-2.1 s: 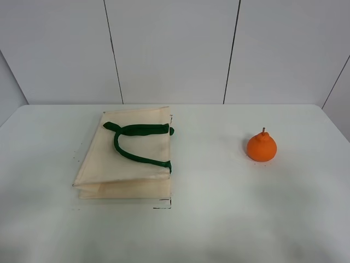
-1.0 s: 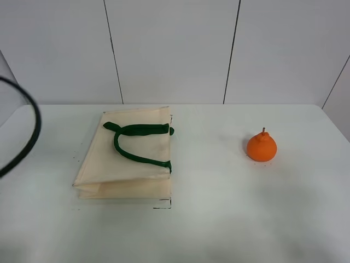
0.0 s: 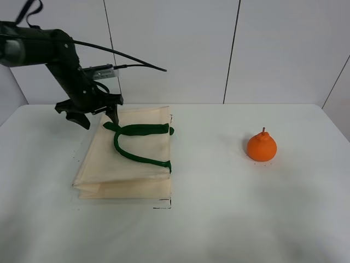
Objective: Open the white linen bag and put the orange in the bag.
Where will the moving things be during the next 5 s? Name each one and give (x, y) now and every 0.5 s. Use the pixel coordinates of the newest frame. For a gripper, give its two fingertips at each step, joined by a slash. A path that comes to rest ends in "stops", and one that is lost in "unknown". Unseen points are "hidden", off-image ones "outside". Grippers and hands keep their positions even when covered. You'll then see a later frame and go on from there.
white linen bag with green handles: (127, 155) (126, 154) (126, 154) (125, 152) (124, 148) (124, 144) (125, 143) stops
orange with short stem: (261, 147) (261, 147) (261, 147) (261, 147) (261, 147) (261, 147) (261, 147) (261, 147) (262, 147) (263, 147) (253, 124)
left gripper: (88, 129)/(116, 124) (99, 135)/(117, 132) (109, 142)/(117, 140) (107, 112)/(111, 112) (102, 71)/(107, 71) (104, 52)/(109, 53) (103, 47)/(108, 47) (102, 41)/(107, 42) stops
right gripper: outside outside outside outside outside outside outside (262, 128)/(297, 128) (253, 139)/(286, 137) (247, 150)/(279, 146) (241, 127)/(266, 122)

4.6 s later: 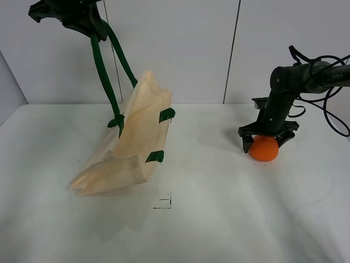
orange with short stem: (263, 147) (249, 115) (215, 101) (150, 115) (146, 122) (126, 145) (122, 150) stops
right gripper: (246, 153)/(277, 148) (240, 117)/(262, 111) (210, 101)/(227, 95) (146, 115)/(162, 108) (132, 123)/(160, 123) (161, 125)/(192, 120) (199, 118)/(232, 115) (240, 110)/(272, 109) (278, 136)/(320, 133) (325, 204)/(349, 199) outside

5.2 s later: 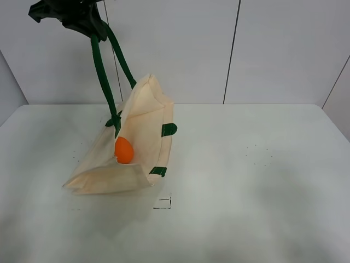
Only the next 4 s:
white linen bag with green handles: (127, 143) (128, 153) stops
left gripper: (101, 39)/(106, 40) (125, 90)/(130, 91) (123, 105)/(148, 105) (85, 103)/(111, 105) (44, 114)/(73, 114) (12, 145)/(46, 146) outside outside outside

